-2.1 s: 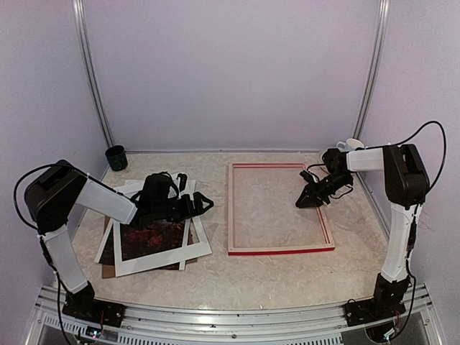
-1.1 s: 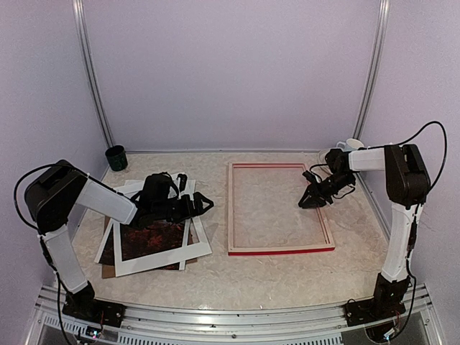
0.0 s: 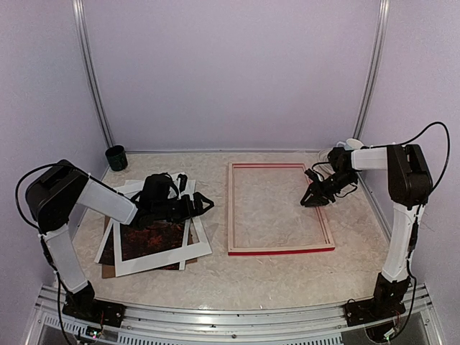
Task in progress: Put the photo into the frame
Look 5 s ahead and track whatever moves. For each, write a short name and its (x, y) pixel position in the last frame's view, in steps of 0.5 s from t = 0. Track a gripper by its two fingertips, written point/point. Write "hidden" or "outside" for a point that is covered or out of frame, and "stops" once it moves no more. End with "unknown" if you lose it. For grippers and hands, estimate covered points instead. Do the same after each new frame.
red wooden picture frame: (275, 206) (266, 207) (255, 207) stops
clear pane: (274, 206) (266, 206) (255, 206) (255, 206) (254, 206) (254, 205) (254, 203) (255, 201) (254, 204) stops
robot's right gripper: (302, 203)/(306, 205) (299, 198)/(305, 202) (282, 199)/(288, 203) (280, 202)/(284, 205) (281, 198)/(282, 200) (282, 198)/(282, 199) (281, 193)/(282, 193) (281, 189)/(281, 189) (280, 196)/(280, 197) (280, 199)/(281, 201) (280, 201)/(281, 205)

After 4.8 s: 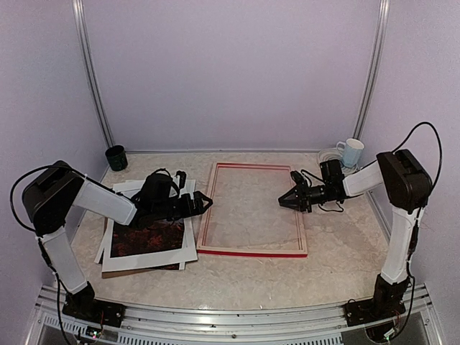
robot's left gripper: (192, 208)/(212, 202) (193, 208)/(212, 203) (193, 209)/(213, 203) (193, 209)/(213, 203) (193, 209)/(213, 203) (196, 211)/(215, 206) (199, 214)/(219, 209) stops
robot's right gripper: (280, 200)/(281, 203) (280, 199)/(281, 201) (280, 191)/(280, 192) (280, 192)/(280, 193) (280, 198)/(280, 199) (279, 197)/(279, 200) (278, 197)/(279, 200) (277, 194)/(277, 198) (274, 197)/(275, 202) (274, 198)/(277, 206) (274, 197)/(280, 207)

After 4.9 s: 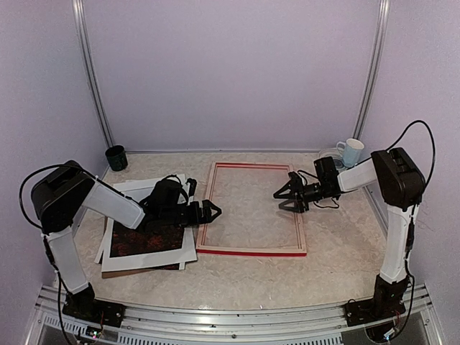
robot's left gripper: (201, 216)/(221, 212) (201, 216)/(221, 212) (201, 216)/(220, 212) (197, 214)/(215, 208) (197, 210)/(215, 204) (193, 211)/(211, 204) (195, 212)/(212, 204) (197, 216)/(214, 208) stops
robot's right gripper: (274, 196)/(279, 207) (272, 197)/(280, 207) (272, 194)/(277, 202) (273, 188)/(275, 194) (273, 185)/(274, 190) (274, 187)/(274, 190) (273, 191)/(274, 195) (273, 192)/(273, 196) (273, 192)/(274, 199) (272, 192)/(275, 202) (271, 192)/(276, 203)

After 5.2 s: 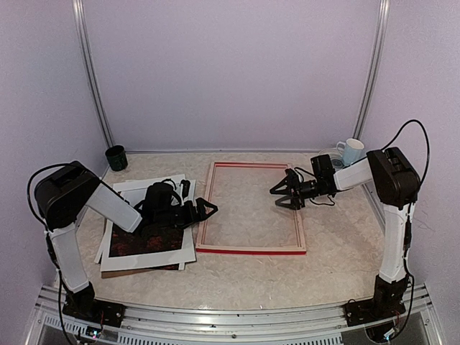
robot's right gripper: (271, 192)/(276, 203) (269, 189)/(275, 199) (268, 189)/(277, 199) (266, 189)/(280, 200) (267, 190)/(282, 200) (269, 189)/(286, 198) (272, 190)/(290, 199) (274, 190)/(293, 198) (276, 188)/(294, 195) (279, 192)/(298, 198) (286, 192)/(304, 200)

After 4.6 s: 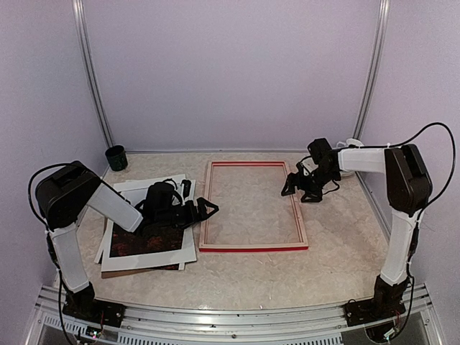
red wooden picture frame: (252, 205) (255, 201) (259, 198) (262, 194) stops
clear pane: (252, 205) (255, 201) (259, 198) (262, 194) stops
robot's left gripper: (201, 217)/(218, 209) (208, 212)/(226, 204) (215, 202)/(233, 194) (210, 190)/(228, 182) (191, 196)/(211, 187) (175, 210)/(194, 202) (162, 222)/(181, 213) (159, 220)/(177, 212) (162, 218)/(179, 210) (164, 218)/(181, 210) (167, 221)/(184, 215)
robot's right gripper: (283, 194)/(302, 200) (284, 192)/(302, 200) (289, 184)/(306, 192) (294, 172)/(313, 180) (246, 175)/(265, 179) (192, 203)/(211, 204) (181, 214)/(200, 219) (184, 217)/(203, 224) (183, 215)/(201, 223) (179, 217)/(196, 226) (181, 218)/(195, 228)

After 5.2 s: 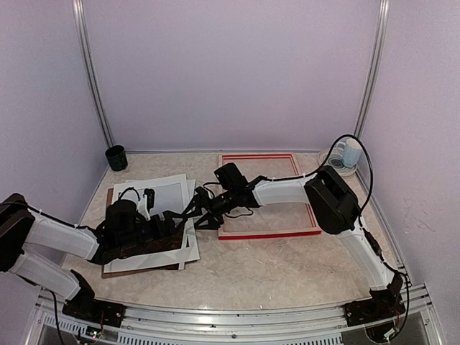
white mat board: (151, 222) (150, 222) (148, 222) (148, 222) (148, 222) (148, 222) (150, 222) (150, 221) (151, 220) (157, 217) (171, 209)
robot's left gripper: (169, 224)/(186, 218) (170, 226)/(188, 220) (173, 227)/(190, 221) (178, 225)/(195, 219) (175, 228)/(193, 219) (178, 229)/(194, 219) (184, 226)/(199, 217) (184, 226)/(200, 217) (180, 218)/(195, 209) (167, 201)/(183, 193) (166, 205)/(183, 196)
robot's right gripper: (183, 217)/(195, 228) (186, 222)/(193, 228) (186, 222)/(191, 227) (186, 221)/(191, 227) (186, 221)/(191, 227) (187, 221)/(191, 226) (187, 222)/(191, 227) (188, 224)/(190, 226) (189, 225)/(189, 225) (197, 222)/(197, 222) (201, 211)/(201, 211)

